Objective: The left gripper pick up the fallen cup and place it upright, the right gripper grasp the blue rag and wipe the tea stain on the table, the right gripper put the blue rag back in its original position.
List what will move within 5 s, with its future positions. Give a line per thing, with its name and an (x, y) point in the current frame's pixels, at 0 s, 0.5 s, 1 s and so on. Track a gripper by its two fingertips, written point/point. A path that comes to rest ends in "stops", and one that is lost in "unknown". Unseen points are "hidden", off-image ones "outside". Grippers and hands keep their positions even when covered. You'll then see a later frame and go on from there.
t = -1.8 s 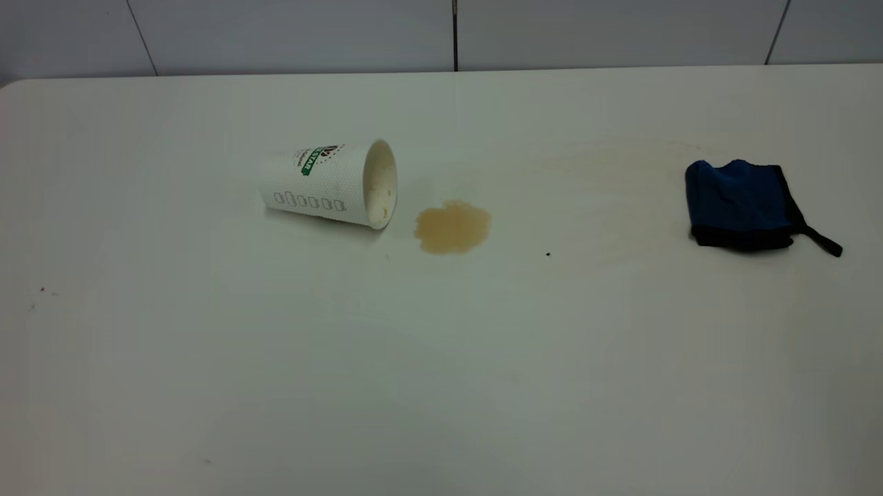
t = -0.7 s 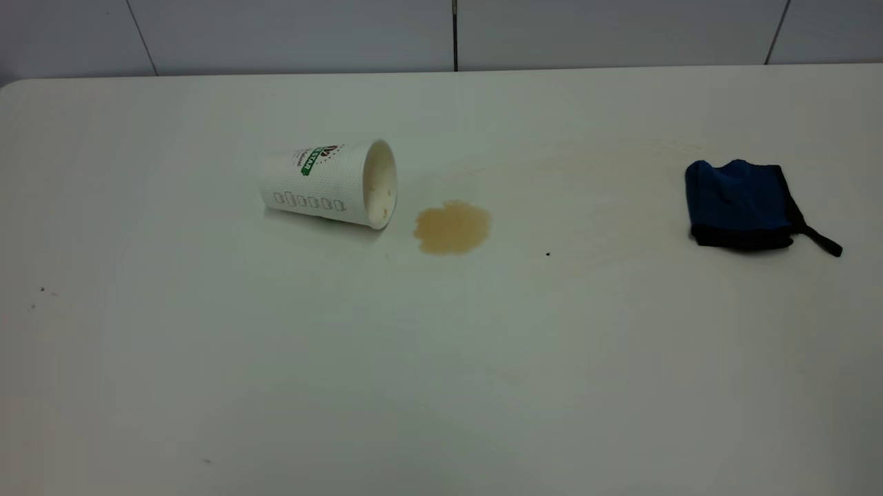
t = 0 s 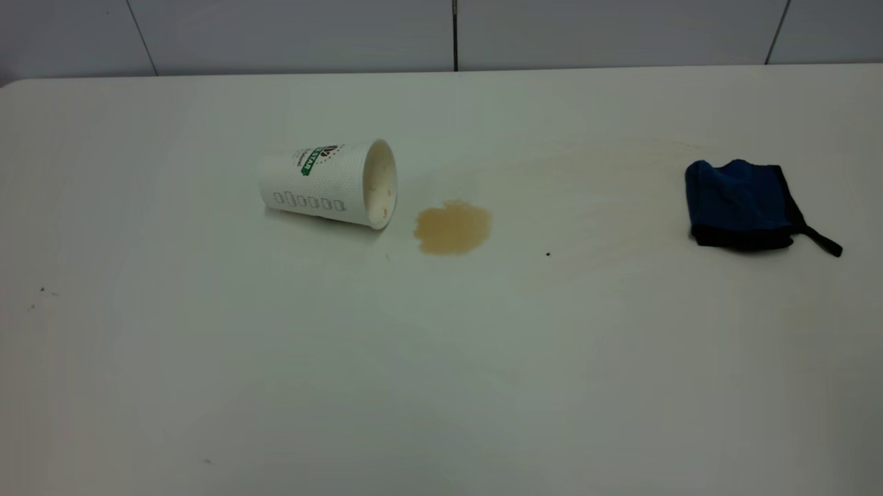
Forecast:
white paper cup: (330, 185) (330, 185) (330, 185) (330, 185) (330, 185) (330, 185) (330, 185) (330, 185) (323, 187) (294, 170) (305, 78)
robot's left gripper: outside outside outside outside outside outside/(258, 12) (333, 56)/(389, 108) (337, 110)/(386, 161) (311, 133)/(355, 181) (299, 128)/(310, 143) (289, 37)/(290, 37)

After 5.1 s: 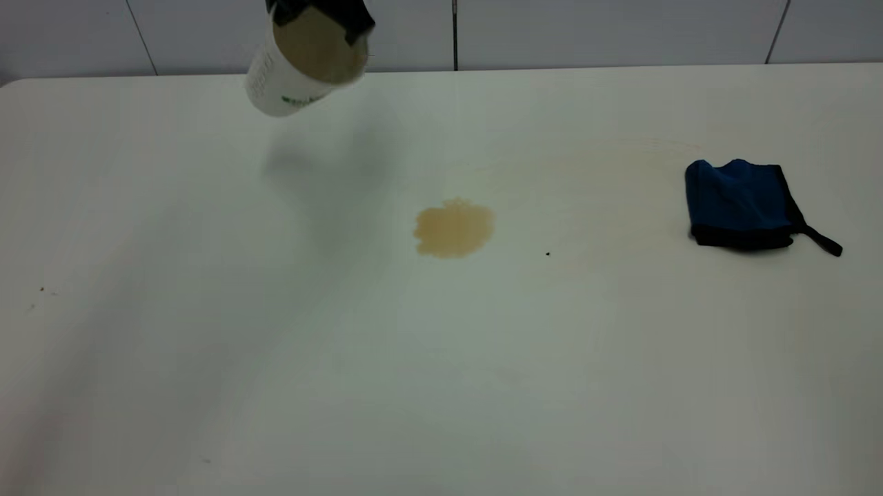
white paper cup: (306, 63) (312, 65) (323, 115) (326, 148) (324, 156) stops
robot's left gripper: (284, 10)/(285, 11) (281, 23)/(282, 23) (293, 97)/(294, 97) (297, 120)/(299, 120) (283, 125)/(318, 126) outside outside outside outside outside outside

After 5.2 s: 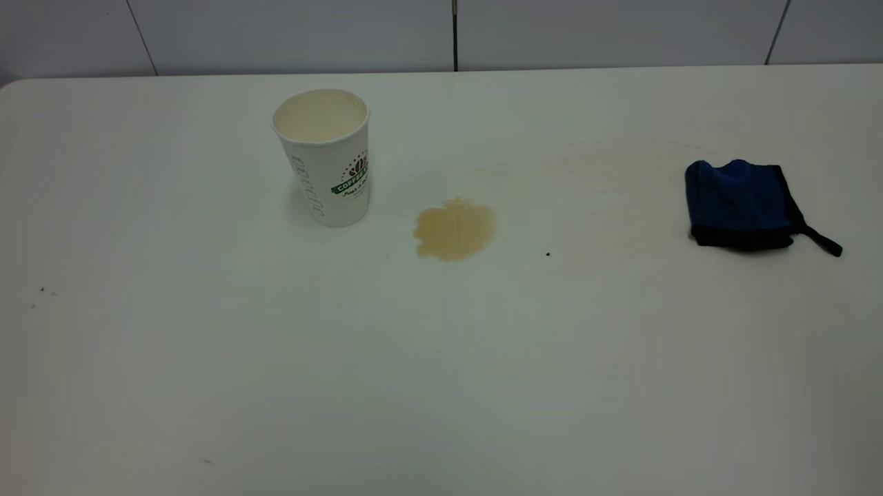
blue rag with black trim: (745, 207) (745, 207) (745, 207) (745, 207) (745, 207) (745, 207) (745, 207) (744, 207) (742, 207) (740, 208) (639, 219)
robot's right gripper: outside outside outside outside outside outside (772, 124)/(843, 116) (731, 168)/(790, 159) (721, 198)/(764, 188) (726, 201)/(733, 200) (570, 222)/(573, 220)

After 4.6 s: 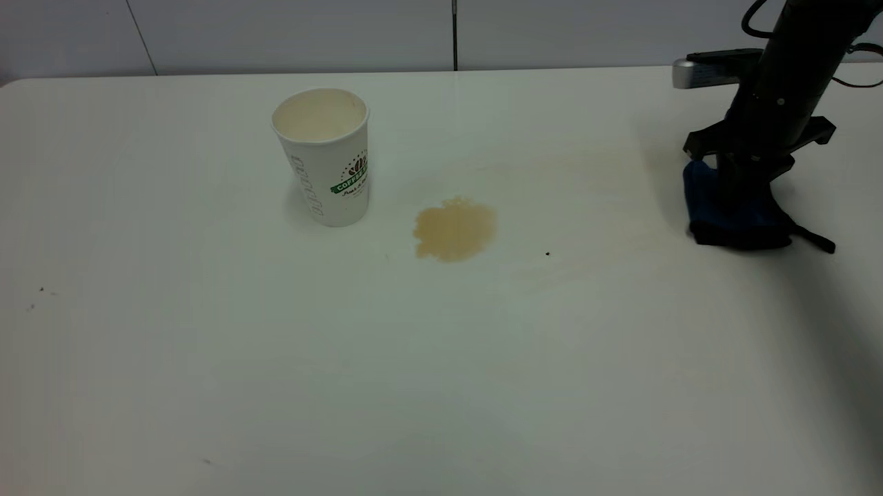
blue rag with black trim: (740, 208) (614, 221) (488, 234) (439, 224) (501, 196) (650, 179) (737, 183) stops
robot's right gripper: (721, 200)/(725, 199) (529, 232)/(532, 230) (426, 230)/(430, 228) (413, 216)/(418, 214) (484, 174)/(490, 172) (659, 168)/(668, 166) (722, 142)/(781, 132) outside outside outside outside

